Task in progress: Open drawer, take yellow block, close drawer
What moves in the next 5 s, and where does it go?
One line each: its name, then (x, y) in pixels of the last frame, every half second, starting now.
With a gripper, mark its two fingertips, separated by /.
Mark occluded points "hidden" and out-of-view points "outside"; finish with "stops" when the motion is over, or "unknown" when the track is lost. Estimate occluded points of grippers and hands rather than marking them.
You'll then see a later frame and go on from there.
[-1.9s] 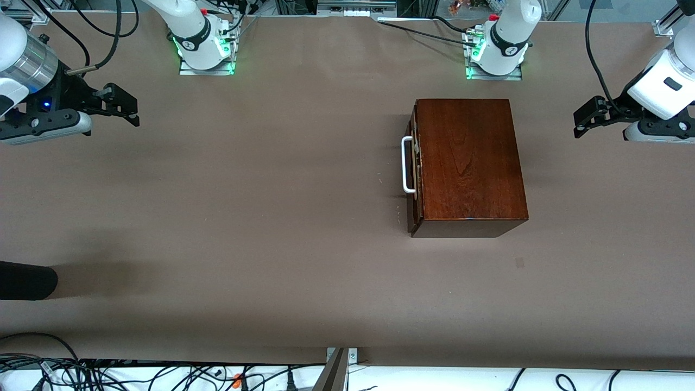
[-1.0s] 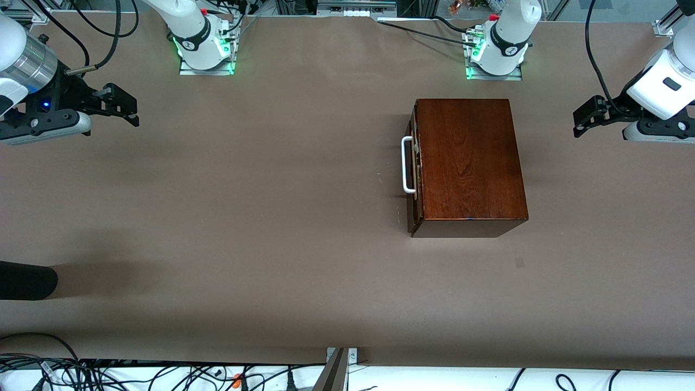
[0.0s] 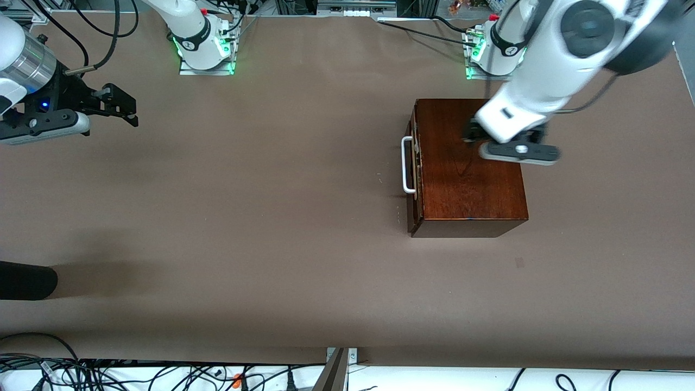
wooden drawer with white handle: (459, 167) (459, 167) (459, 167) (459, 167) (459, 167) (459, 167) (456, 167) (449, 167) (441, 167) (437, 167) (421, 167)
yellow block: hidden hidden hidden hidden hidden hidden hidden (416, 146) (411, 146) (408, 146) (391, 147)
robot's left gripper: (469, 144)/(510, 149) (404, 149)/(441, 149) (379, 152)/(411, 151) (377, 154)/(407, 153) (376, 159)/(406, 158) (377, 159)/(405, 159) (372, 160)/(401, 160) (362, 159)/(391, 159) (353, 158)/(383, 159) (350, 158)/(380, 159) (333, 157)/(363, 160)

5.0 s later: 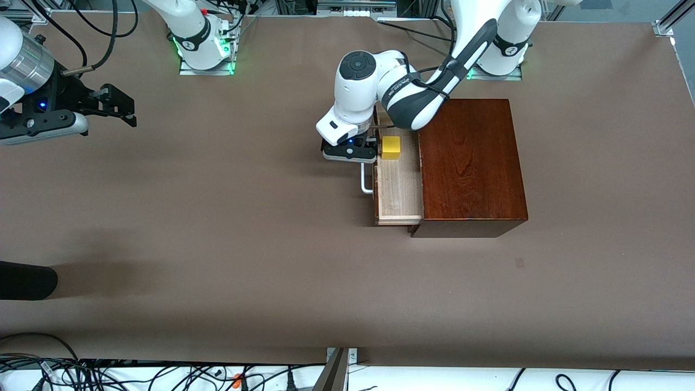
robot's left gripper: (333, 157)/(363, 160) (330, 155)/(362, 158) (351, 152)/(385, 153) (424, 145)/(464, 147) (509, 153)/(552, 157) (561, 153)/(603, 154) (577, 150)/(619, 150) (572, 148)/(613, 148) (568, 146)/(610, 147) stops
robot's right gripper: (89, 131)/(133, 123) (89, 131)/(133, 123) (90, 132)/(134, 124) (99, 135)/(142, 126) (171, 131)/(210, 115) (291, 126)/(317, 100) (356, 133)/(365, 103) (378, 153)/(379, 124) (383, 160)/(383, 132) (391, 160)/(389, 132) (391, 156)/(390, 139)

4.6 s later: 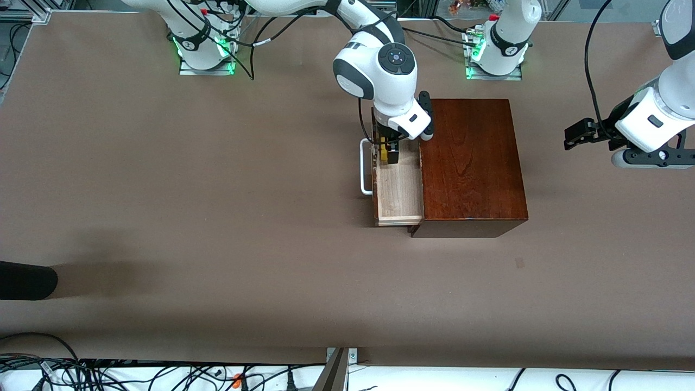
wooden drawer with white handle: (419, 167) (419, 167) (419, 167) (419, 167) (419, 167) (419, 167) (419, 167) (419, 167) (420, 167) (431, 167) (447, 167)
yellow block: (389, 148) (387, 143) (385, 138) (359, 144) (284, 169) (201, 184) (162, 179) (164, 186) (175, 198) (192, 208) (199, 210)
robot's left gripper: (567, 145)/(608, 146) (567, 146)/(608, 146) (567, 146)/(608, 146) (553, 144)/(595, 146) (491, 133)/(531, 140) (395, 112)/(428, 130) (344, 126)/(362, 153) (345, 146)/(342, 175) (353, 150)/(347, 177) (366, 150)/(360, 178) (394, 163)/(390, 192)
robot's right gripper: (391, 160)/(389, 133) (391, 156)/(390, 140) (391, 152)/(391, 135) (367, 142)/(370, 123) (268, 177)/(282, 158) (175, 195)/(195, 179) (144, 181)/(163, 169) (151, 189)/(169, 182) (163, 199)/(180, 198) (186, 210)/(202, 210) (187, 212)/(206, 211)

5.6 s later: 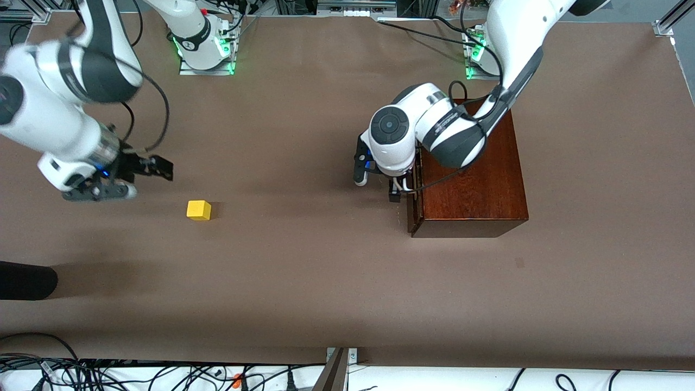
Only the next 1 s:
robot's left gripper: (400, 164)/(397, 194) (418, 134)/(440, 162) (487, 150)/(529, 169)
robot's right gripper: (134, 178)/(169, 176) (109, 146)/(149, 142) (98, 144)/(139, 141)

